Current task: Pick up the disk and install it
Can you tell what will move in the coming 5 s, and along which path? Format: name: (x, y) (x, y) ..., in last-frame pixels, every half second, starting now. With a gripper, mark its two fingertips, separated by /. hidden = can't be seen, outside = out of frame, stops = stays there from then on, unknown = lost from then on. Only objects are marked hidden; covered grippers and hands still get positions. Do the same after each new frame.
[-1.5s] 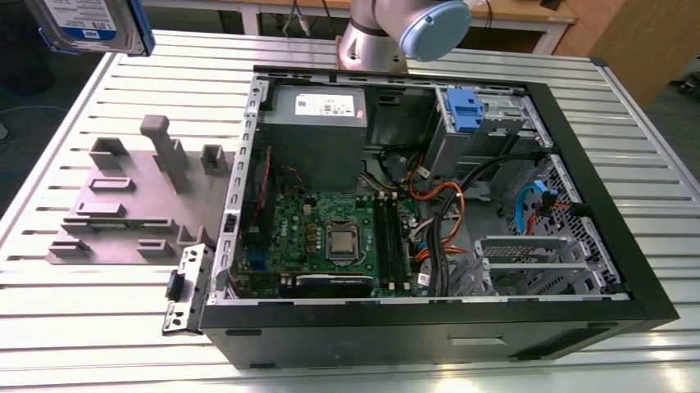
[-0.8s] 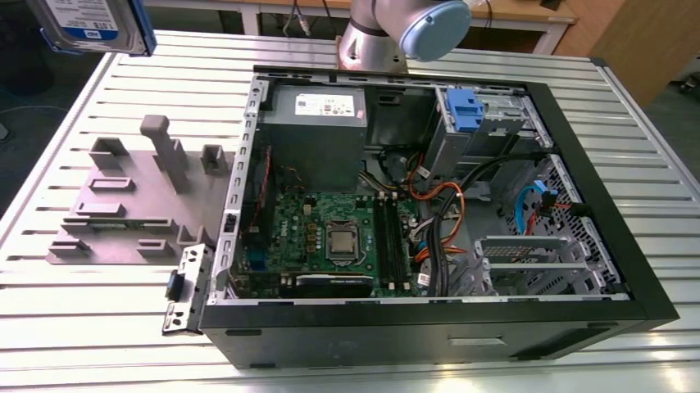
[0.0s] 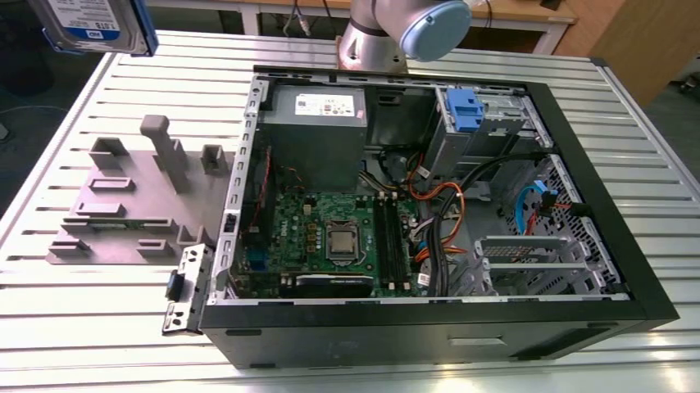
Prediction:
hard disk in blue caddy: (95, 13) (96, 13) (96, 14) (97, 14) (96, 15) (93, 17) (102, 19) (107, 20) stops

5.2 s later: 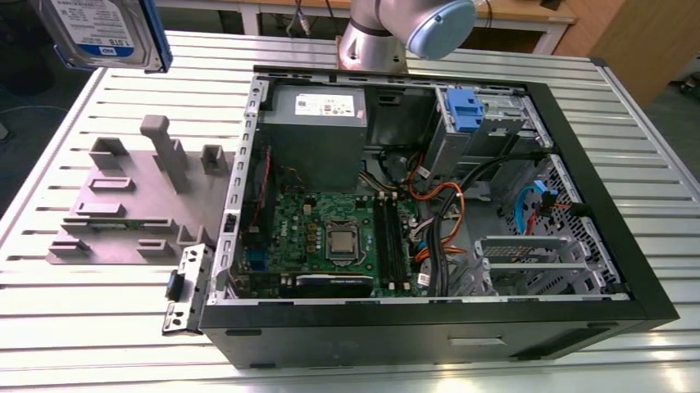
hard disk in blue caddy: (107, 24) (108, 24) (110, 24) (112, 25) (113, 25) (114, 25) (116, 25) (118, 26) (120, 26) stops

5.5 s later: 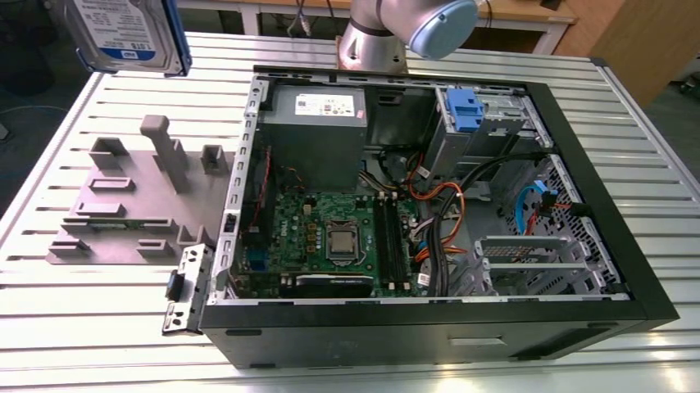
hard disk in blue caddy: (127, 27) (129, 27) (132, 27) (134, 27) (136, 28) stops

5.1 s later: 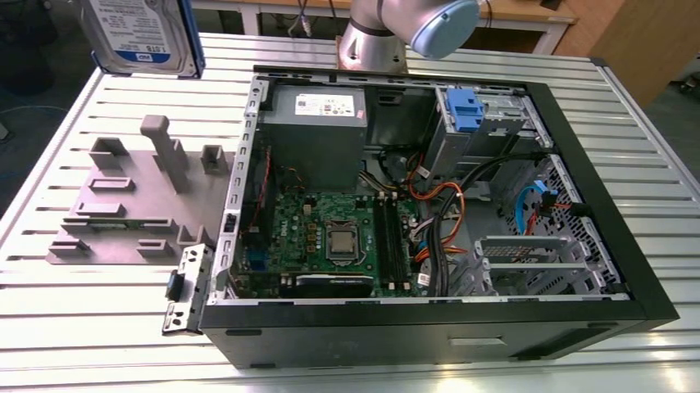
hard disk in blue caddy: (141, 28) (141, 30) (140, 33) (138, 37) (138, 39) (138, 40) (138, 40) (139, 41) stops

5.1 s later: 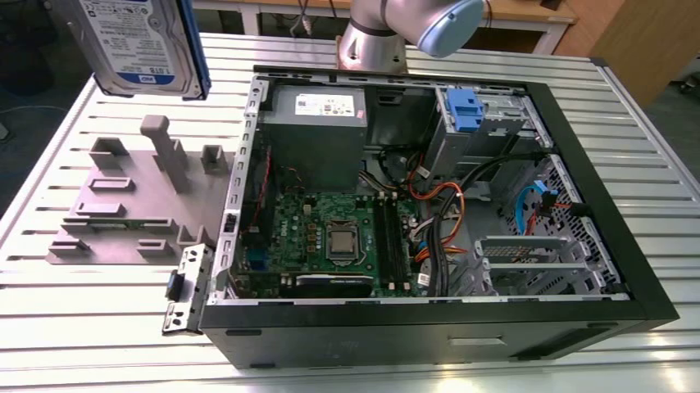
hard disk in blue caddy: (144, 43) (148, 44) (151, 44) (155, 44) (159, 45) (163, 45) (166, 45) (170, 45) stops

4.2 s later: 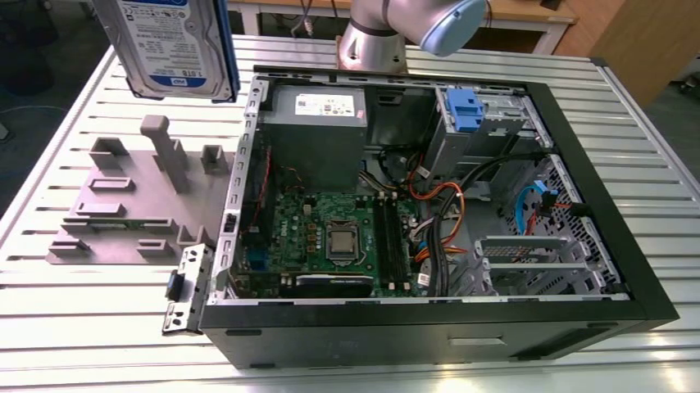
hard disk in blue caddy: (175, 46) (175, 47) (175, 47) (175, 48) (175, 50) (173, 52) (174, 53) (176, 53) (183, 54) (188, 54) (194, 55)
gripper: outside outside outside outside outside outside outside/(107, 1) outside/(111, 2) outside/(119, 2) outside/(127, 3) outside/(135, 3)

